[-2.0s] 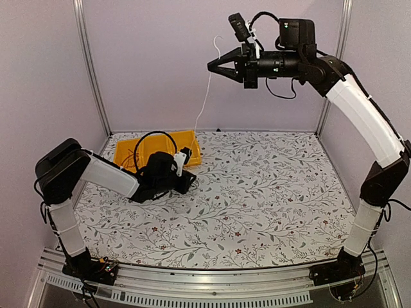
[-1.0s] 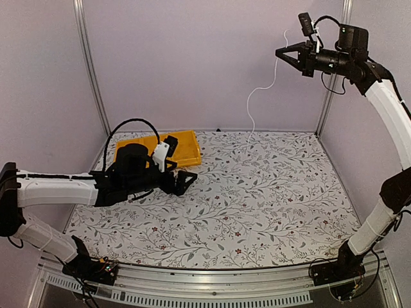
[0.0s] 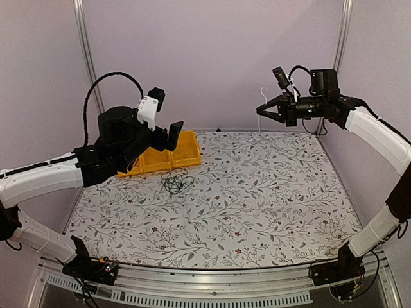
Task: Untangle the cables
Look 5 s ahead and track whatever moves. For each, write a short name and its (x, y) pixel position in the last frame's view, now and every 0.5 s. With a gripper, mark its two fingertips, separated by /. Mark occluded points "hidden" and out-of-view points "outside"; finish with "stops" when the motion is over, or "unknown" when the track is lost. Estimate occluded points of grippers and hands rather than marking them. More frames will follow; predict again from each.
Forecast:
white cable: (256, 132) (250, 149) (250, 155) (250, 156) (250, 157) (250, 157) (237, 155) (203, 144) (164, 132) (150, 139) (154, 152)
robot's left gripper: (155, 112)/(183, 124) (217, 145)/(225, 156) (241, 168)/(245, 177) (239, 175)/(243, 184) (236, 161)/(241, 172) (242, 167)/(243, 170) (227, 159)/(227, 160) (193, 129)/(193, 129) (153, 104)/(153, 104) (143, 113)/(143, 113) (152, 135)/(152, 135)
robot's right gripper: (258, 111)/(258, 111) (252, 135)/(252, 135) (253, 139)/(253, 139) (254, 139)/(254, 139) (254, 141)/(254, 141) (254, 142)/(254, 142) (255, 145)/(253, 140) (262, 140)/(263, 133) (267, 152)/(269, 144) (267, 155)/(269, 147) (266, 157)/(269, 149)

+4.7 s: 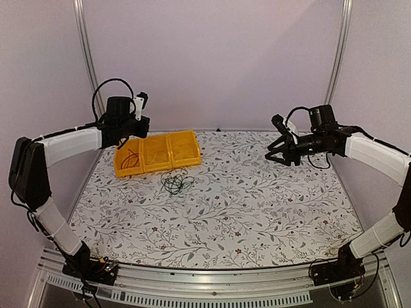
white cable: (185, 197) (185, 197) (185, 197) (185, 197) (185, 197) (185, 197) (185, 197) (189, 188) (195, 161) (197, 165) (200, 165)
long white cable: (187, 189) (187, 189) (187, 189) (187, 189) (187, 189) (187, 189) (187, 189) (193, 187) (205, 181) (203, 187) (203, 190)
robot's left gripper: (146, 122)/(146, 122) (155, 143)/(156, 143) (159, 148)/(160, 149) (152, 140)/(158, 140) (177, 157)/(182, 160) (179, 201)/(186, 205) (184, 215)/(189, 218) (187, 200)/(187, 200) (186, 152)/(186, 152) (191, 157)/(191, 158) (191, 154)/(198, 163)
robot's right gripper: (266, 157)/(269, 149) (266, 158)/(268, 150) (265, 159)/(268, 151) (263, 161)/(265, 153) (258, 167)/(260, 159) (249, 180)/(250, 171) (248, 183)/(249, 174) (247, 186)/(248, 178) (232, 134)/(232, 123) (203, 159)/(201, 149) (199, 155)/(199, 155)

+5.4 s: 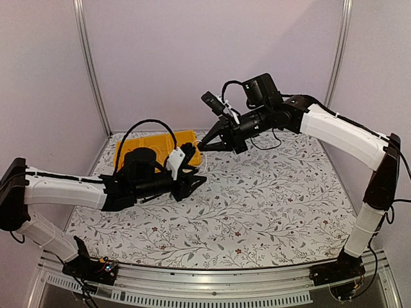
white cable: (202, 162) (203, 143) (205, 136) (206, 143) (206, 149) (205, 149) (206, 148) (207, 140) (199, 143) (187, 143) (169, 148)
long white cable: (204, 193) (207, 198) stops
robot's left gripper: (199, 171)/(206, 179) (204, 180)/(208, 184) (190, 179)/(195, 182) (170, 153)/(181, 164) (185, 147)/(197, 164) (194, 145)/(201, 157) (200, 151)/(200, 152) (198, 150)/(199, 150) (199, 151)/(200, 151) (180, 148)/(180, 149) (158, 137)/(158, 137)
robot's right gripper: (199, 148)/(199, 148) (204, 122)/(203, 121) (209, 107)/(209, 107) (208, 135)/(208, 134) (208, 135)/(208, 135) (208, 135)/(208, 135) (208, 135)/(208, 135) (214, 125)/(214, 125) (214, 125)/(214, 124) (251, 130)/(252, 125) (271, 157)/(273, 153)

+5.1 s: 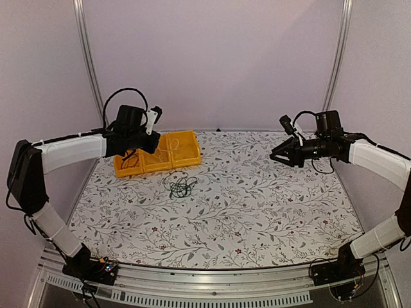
white cable: (167, 149) (160, 152) (158, 155) stops
long white cable: (208, 200) (208, 200) (208, 200) (208, 200) (208, 200) (208, 200) (208, 200) (216, 200) (223, 195) (226, 177) (245, 139)
robot's left gripper: (156, 138)/(156, 138) (148, 141)/(148, 141) (155, 152)/(156, 153) (152, 149)/(157, 151) (170, 128)/(182, 137) (166, 138)/(175, 145) (179, 167)/(187, 175) (207, 196)/(214, 208) (223, 202)/(227, 207) (221, 201)/(221, 201) (213, 202)/(213, 202)
robot's right gripper: (271, 157)/(273, 152) (271, 157)/(273, 151) (270, 159)/(272, 154) (270, 160)/(272, 155) (260, 176)/(261, 169) (235, 222)/(234, 212) (234, 219)/(234, 218) (227, 192)/(227, 191) (229, 177)/(229, 176) (238, 136)/(238, 136) (281, 60)/(281, 60)

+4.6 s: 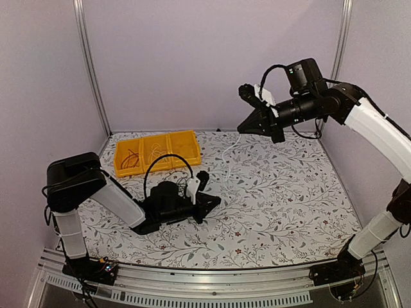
long white cable: (227, 175) (248, 134) (244, 139) (237, 153) (216, 145) (197, 120) (172, 94) (142, 88) (154, 109) (154, 117) (152, 130)
robot's left gripper: (220, 200)/(220, 201) (212, 203)/(213, 203) (197, 214)/(197, 214) (193, 199)/(193, 199) (180, 120)/(180, 121) (154, 54)/(154, 55) (139, 43)/(140, 43) (139, 51)/(139, 51) (140, 51)/(141, 51) (143, 67)/(143, 67) (138, 93)/(138, 93)
robot's right gripper: (239, 130)/(239, 130) (283, 58)/(283, 58) (290, 54)/(290, 54) (271, 107)/(272, 106) (265, 171)/(268, 158) (263, 195)/(264, 179) (263, 197)/(264, 180) (264, 198)/(265, 181) (264, 203)/(265, 187) stops

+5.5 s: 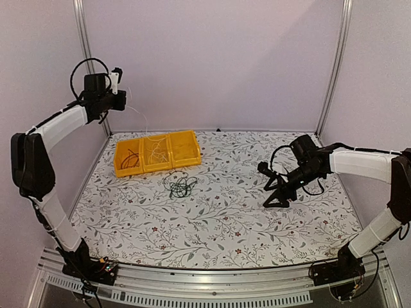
long white cable: (148, 133) (153, 139) (158, 147) (158, 151) (159, 154) (158, 154) (157, 155) (157, 155) (157, 155) (157, 155) hidden
dark green tangled cable: (180, 185) (180, 185) (180, 185) (180, 185) (180, 185) (180, 185) (180, 185) (180, 185) (182, 177) (186, 158) (214, 188)
robot's left gripper: (124, 97)/(124, 97) (147, 109)/(148, 109) (162, 135)/(162, 135) (153, 139)/(154, 139) (160, 149)/(160, 150) (146, 140)/(153, 143) (145, 138)/(154, 140) (157, 162)/(166, 162) (164, 182)/(168, 182) (184, 144)/(184, 144) (202, 140)/(203, 140)
robot's right gripper: (265, 205)/(266, 189) (265, 206)/(266, 190) (265, 207)/(266, 191) (266, 208)/(267, 193) (266, 209)/(267, 193) (267, 208)/(267, 193) (266, 196)/(269, 180) (261, 164)/(269, 148) (262, 174)/(269, 158) (265, 153)/(271, 132) (232, 147)/(233, 124)

